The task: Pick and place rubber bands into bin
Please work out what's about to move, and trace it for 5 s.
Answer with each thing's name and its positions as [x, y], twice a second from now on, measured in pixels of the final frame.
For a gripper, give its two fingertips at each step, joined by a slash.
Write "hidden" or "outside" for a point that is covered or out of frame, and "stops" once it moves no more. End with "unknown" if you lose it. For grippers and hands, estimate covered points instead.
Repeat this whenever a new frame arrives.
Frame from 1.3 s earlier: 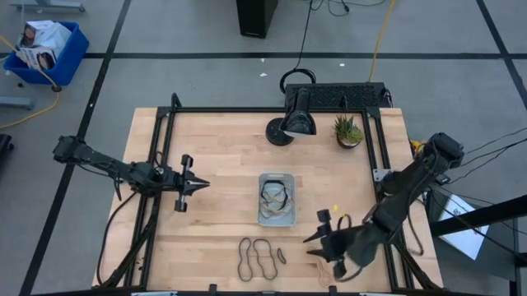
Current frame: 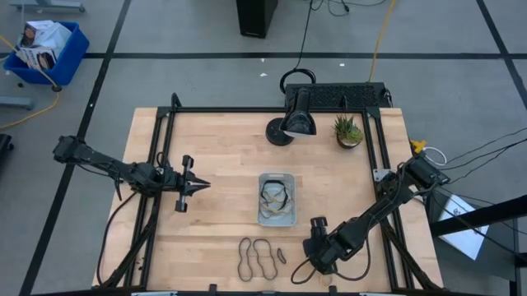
beige rubber band: [324, 273] hidden hidden hidden [311, 219] [323, 208] [329, 203] [330, 202] [316, 199] [290, 197] [273, 196]
robot's right gripper: [313, 254]/[311, 241] [311, 253]/[310, 243] [312, 247]/[312, 246] [309, 236]/[309, 236] [305, 222]/[305, 222] [321, 203]/[321, 203] [328, 196]/[328, 196] [328, 196]/[328, 196] [318, 194]/[318, 194] [282, 193]/[282, 193] [272, 189]/[272, 189]

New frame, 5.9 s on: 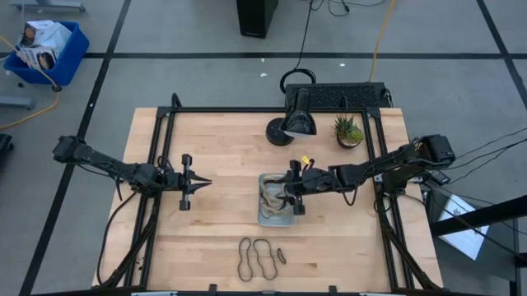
robot's left gripper: [212, 181]/[212, 184] [216, 187]/[216, 189] [229, 204]/[229, 205] [247, 236]/[247, 236] [245, 254]/[245, 254] [248, 242]/[246, 245] [252, 237]/[243, 249] [251, 237]/[242, 247] [247, 240]/[243, 245] [244, 243]/[244, 243] [241, 229]/[241, 229]
robot's right gripper: [276, 196]/[275, 183] [284, 196]/[283, 192] [300, 187]/[300, 187] [309, 175]/[309, 174] stops

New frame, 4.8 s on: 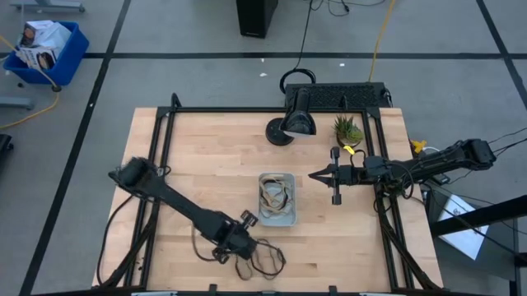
long black rubber band: [244, 261] [232, 239] [216, 218] [216, 198] [239, 188] [274, 197] [277, 202] [278, 200] stops
robot's left gripper: [244, 238]/[244, 238] [232, 214]/[232, 214] [214, 202]/[214, 202] [211, 181]/[211, 181] [246, 180]/[246, 180] [279, 187]/[279, 187] [276, 196]/[276, 197] [279, 191]/[278, 200] [274, 176]/[271, 188] [229, 169]/[229, 169] [214, 175]/[214, 175]

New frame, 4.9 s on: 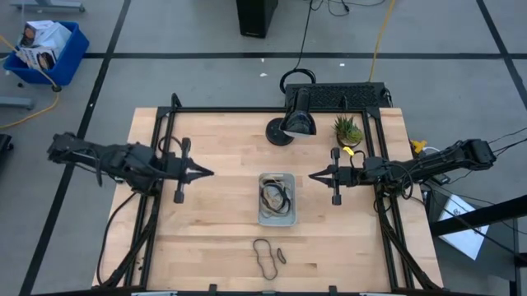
robot's left gripper: [214, 172]/[214, 172] [215, 186]/[215, 186] [215, 187]/[215, 188] stops
robot's right gripper: [309, 175]/[309, 175] [309, 176]/[309, 176] [308, 179]/[308, 179] [295, 198]/[295, 198] [274, 235]/[274, 235] [282, 245]/[282, 245] [277, 256]/[275, 254] [281, 261]/[271, 256] [284, 261]/[275, 256] [285, 258]/[276, 254] [283, 258]/[280, 256]

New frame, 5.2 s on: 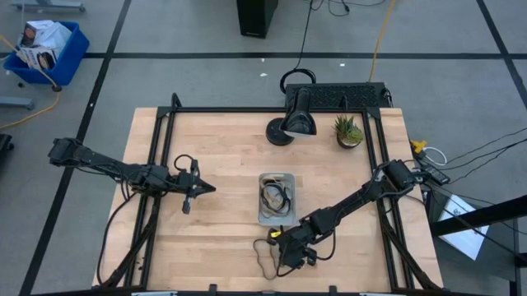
small black rubber band: hidden hidden hidden [278, 230] [304, 178] [318, 170] [300, 178] [263, 194] hidden hidden [277, 201]
robot's right gripper: [280, 258]/[280, 258] [275, 257]/[275, 257] [274, 256]/[274, 256] [274, 223]/[274, 223] [309, 170]/[309, 170] [322, 168]/[322, 168] [309, 174]/[309, 174] [269, 189]/[269, 189] [278, 195]/[277, 195] [280, 200]/[278, 189] [278, 194]/[277, 185]

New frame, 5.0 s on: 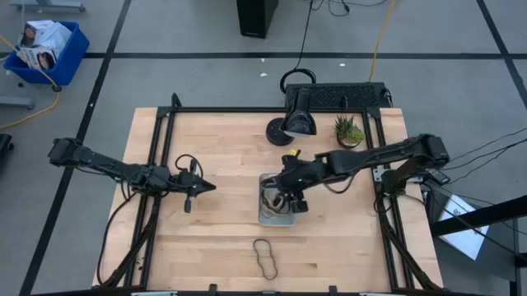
beige rubber band: [273, 197] [273, 197] [273, 197] [273, 197] [273, 197] [273, 197] [273, 197] [273, 197] [269, 197] [261, 197] [257, 197]
long black rubber band: [276, 197] [276, 197] [276, 197] [276, 197] [276, 197] [276, 197] [276, 197] [276, 197] [272, 197] [264, 197] [260, 197]
small black rubber band: [277, 201] [277, 201] [277, 201] [277, 201] [277, 201] [277, 201] [277, 201] [277, 201] [274, 200] [266, 199] [263, 198]
long black rubber band: [265, 259] [265, 259] [265, 259] [265, 259] [265, 259] [265, 259] [265, 259] [265, 259] [265, 259] [264, 259] [251, 251]
grey plastic bin: [277, 200] [277, 200] [277, 200] [277, 200] [277, 200] [277, 200] [277, 200] [277, 200] [274, 199] [267, 198] [263, 198]
robot's left gripper: [216, 187]/[216, 188] [216, 187]/[216, 188] [216, 187]/[216, 188] [215, 188]/[215, 190] [215, 193]/[215, 195] [244, 223]/[244, 225] [256, 250]/[255, 252] [258, 245]/[248, 257] [260, 246]/[252, 255] [254, 251]/[254, 252] [252, 242]/[252, 242]
robot's right gripper: [278, 194]/[277, 185] [290, 177]/[290, 177] [320, 165]/[320, 165] [328, 169]/[328, 169] stops

